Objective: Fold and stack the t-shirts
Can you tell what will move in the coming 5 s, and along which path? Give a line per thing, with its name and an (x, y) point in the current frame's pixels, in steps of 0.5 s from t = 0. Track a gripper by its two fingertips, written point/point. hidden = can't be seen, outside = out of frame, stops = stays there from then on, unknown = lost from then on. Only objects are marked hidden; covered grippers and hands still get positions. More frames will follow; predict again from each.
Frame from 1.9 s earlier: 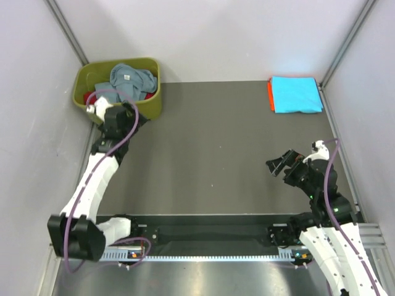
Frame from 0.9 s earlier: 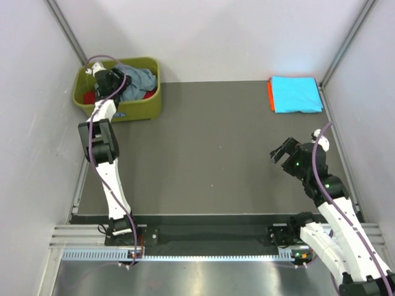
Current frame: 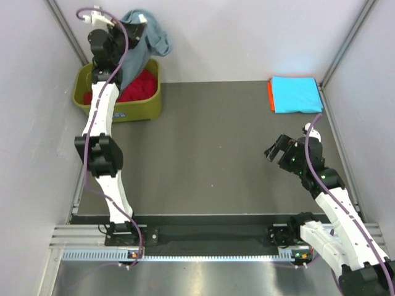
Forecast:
grey-blue t-shirt: (141, 46) (183, 128) (194, 148) (199, 144) (205, 139) (211, 133) (205, 148) (203, 161) stops
robot's left gripper: (144, 24)/(144, 24) (169, 93)/(179, 90) (154, 155)/(168, 150) (163, 172)/(173, 165) (163, 159)/(170, 151) (166, 127)/(166, 127) (159, 149)/(163, 145) (144, 163)/(152, 157) (201, 146)/(211, 145) (216, 155)/(229, 155) (210, 156)/(222, 155)
robot's right gripper: (267, 151)/(286, 161) (250, 159)/(266, 165) (231, 173)/(244, 176) (223, 156)/(238, 159) (220, 143)/(228, 145) (237, 117)/(237, 117) (258, 137)/(260, 137) (253, 166)/(267, 168) (256, 159)/(266, 163) (247, 147)/(258, 153) (229, 132)/(240, 137)

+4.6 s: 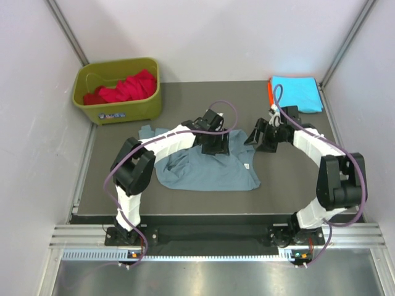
grey-blue t-shirt: (204, 163) (204, 163) (203, 151) (184, 121) (145, 95) (135, 117) (176, 109) (219, 137) (220, 148) (221, 153) (221, 153)
robot's left gripper: (216, 155)/(229, 155) (208, 156)/(221, 155) (211, 150)/(211, 150) (180, 98)/(180, 98) (82, 68)/(82, 68) (73, 75)/(73, 75) (155, 80)/(155, 80) (227, 177)/(227, 177) (229, 190)/(240, 203) (155, 155)/(174, 149) (154, 167)/(165, 159)
robot's right gripper: (245, 144)/(256, 149) (229, 131)/(239, 137) (227, 129)/(228, 129) (215, 80)/(215, 80) (193, 5)/(193, 5) (187, 11)/(187, 11) (223, 28)/(223, 29) (254, 102)/(254, 102) (262, 120)/(266, 123) (266, 137)/(281, 144) (242, 177)/(256, 180)

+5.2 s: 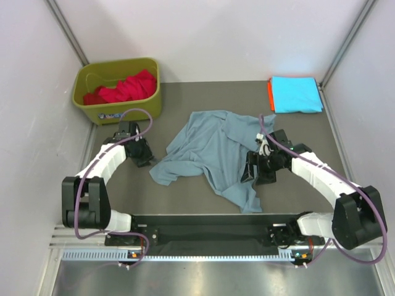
robot's left gripper: (151, 164)/(156, 161) (148, 174)/(153, 166) (147, 170)/(149, 160) (151, 172)/(151, 168) (142, 163)/(142, 163) (144, 154)/(144, 154) (144, 156)/(144, 156) (147, 159)/(147, 159) (148, 161)/(148, 161) (150, 168)/(150, 168) (148, 168)/(148, 168)
robot's right gripper: (242, 181)/(256, 183) (243, 184)/(256, 186) (244, 186)/(258, 187) (246, 185)/(259, 187) (248, 188)/(260, 190) (247, 197)/(255, 198) (215, 204)/(227, 199) (222, 212)/(233, 209) (225, 213)/(236, 217) (215, 224)/(222, 228) (215, 223)/(223, 227)

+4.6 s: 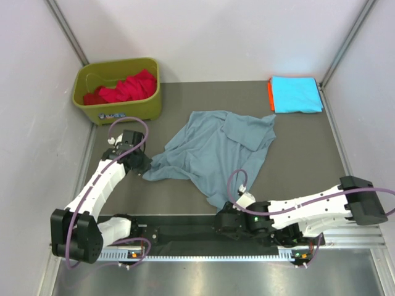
grey-blue t-shirt: (216, 155) (216, 155) (216, 155) (216, 155) (216, 153) (219, 141) (222, 128) (239, 109) (260, 128) (247, 150) (233, 153)
robot's left gripper: (149, 168)/(149, 168) (147, 168)/(147, 168) (146, 168)/(146, 168) (147, 168)/(147, 168) (147, 168)/(147, 168) (147, 146)/(147, 146) (137, 118)/(137, 118) (132, 68)/(132, 68) (91, 73)/(91, 73) (105, 59)/(105, 59) (150, 90)/(150, 90)
robot's right gripper: (214, 225)/(221, 229) (215, 222)/(223, 226) (217, 222)/(225, 225) (218, 220)/(223, 223) (222, 222)/(222, 222) (260, 165)/(260, 165) (299, 112)/(299, 112) (329, 49)/(329, 49) outside outside (280, 62)/(280, 62)

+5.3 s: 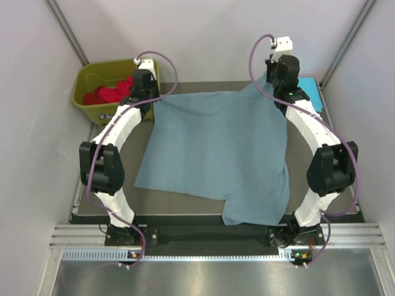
grey-blue t-shirt: (225, 151) (226, 144) (227, 135) (228, 128) (225, 144) (219, 155) (218, 150) (218, 149) (218, 150) (218, 153) (217, 155)
robot's left gripper: (155, 92)/(155, 92) (151, 61)/(151, 61) (68, 49)/(68, 49) (37, 61)/(37, 61) (120, 76)/(120, 76) (139, 100)/(139, 100) (139, 90)/(139, 90) (137, 91)/(137, 91) (134, 106)/(134, 106) (135, 117)/(135, 117) (132, 119)/(147, 116)
robot's right gripper: (274, 65)/(274, 65) (289, 35)/(289, 35) outside outside (302, 12)/(302, 12) (257, 64)/(257, 64) (257, 56)/(257, 56) (257, 50)/(257, 50) (252, 54)/(252, 54) (246, 66)/(246, 66) (243, 70)/(254, 73)

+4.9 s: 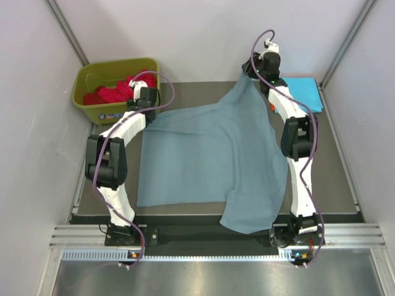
grey-blue t-shirt: (217, 155) (217, 156) (217, 156) (217, 156) (217, 156) (217, 156) (217, 156) (217, 156) (218, 154) (219, 150) (217, 145)
robot's left gripper: (133, 118)/(145, 115) (133, 141)/(147, 135) (142, 187)/(151, 178) (137, 205)/(140, 198) (139, 210)/(141, 202) (142, 203)/(142, 203) (141, 201)/(141, 201) (141, 199)/(141, 199) (140, 197)/(140, 197) (137, 188)/(137, 188) (134, 177)/(134, 177)
robot's right gripper: (243, 66)/(249, 68) (262, 89)/(277, 94) (264, 161)/(278, 168) (268, 166)/(282, 174) (267, 164)/(280, 172) (268, 168)/(279, 174) (283, 170)/(293, 176) (285, 170)/(289, 172) (289, 164)/(289, 164) (285, 138)/(285, 138) (285, 136)/(293, 140)

